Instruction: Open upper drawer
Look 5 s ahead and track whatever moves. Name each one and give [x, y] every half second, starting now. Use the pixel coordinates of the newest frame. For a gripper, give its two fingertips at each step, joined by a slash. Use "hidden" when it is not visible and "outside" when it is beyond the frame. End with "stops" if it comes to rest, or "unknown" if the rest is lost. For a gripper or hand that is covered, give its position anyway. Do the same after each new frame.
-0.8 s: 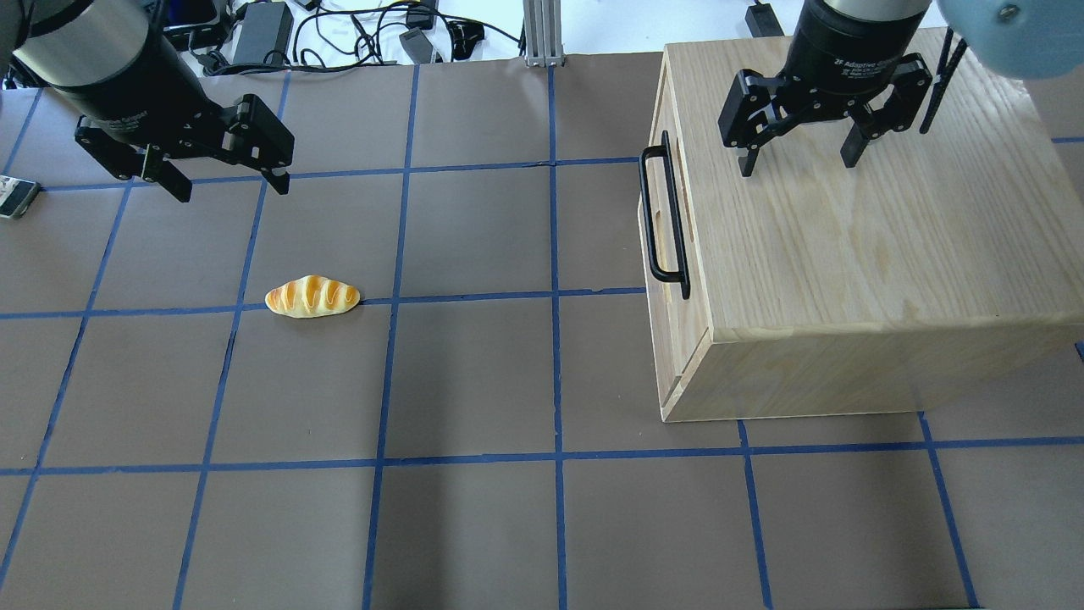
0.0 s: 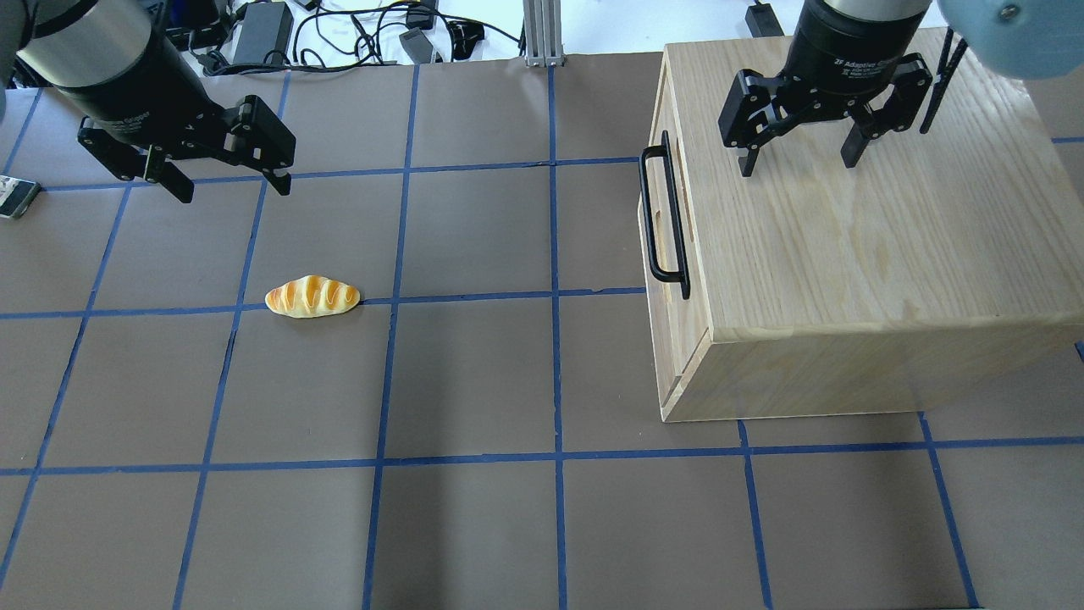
wooden upper drawer with black handle: [806, 220] [806, 220] [806, 220] [806, 220] [806, 220] [806, 220] [806, 220] [806, 220] [801, 220] [785, 220] [768, 221]
robot's left gripper: [194, 194]/[284, 188] [195, 195]/[285, 188] [208, 202]/[296, 191] [327, 197]/[403, 180] [460, 213]/[530, 193] [528, 216]/[597, 188] [572, 236]/[643, 210] [586, 242]/[655, 216] [591, 245]/[657, 225] [580, 245]/[633, 231] [556, 233]/[615, 215]

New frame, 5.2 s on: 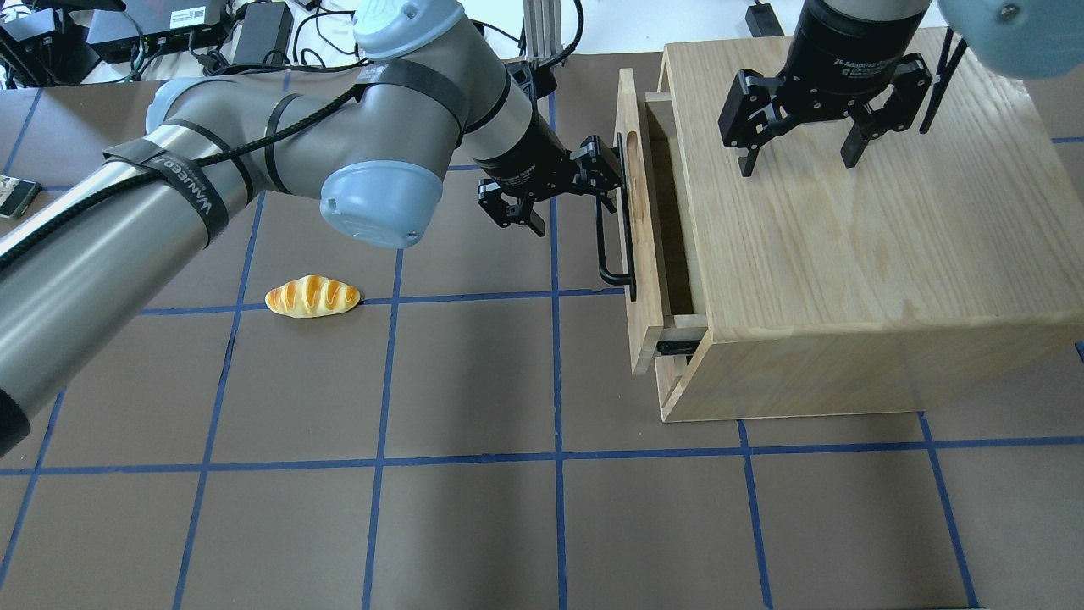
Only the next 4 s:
wooden upper drawer with black handle: [761, 222] [731, 222] [697, 224] [662, 226] [633, 227] [616, 228] [599, 229] stops
robot's left gripper: [548, 230]/[609, 210] [520, 227]/[584, 205] [483, 224]/[547, 200] [443, 221]/[506, 198] [421, 228]/[482, 207] [385, 215]/[446, 190] [322, 214]/[396, 191] [245, 201]/[332, 189] [218, 171]/[307, 171]

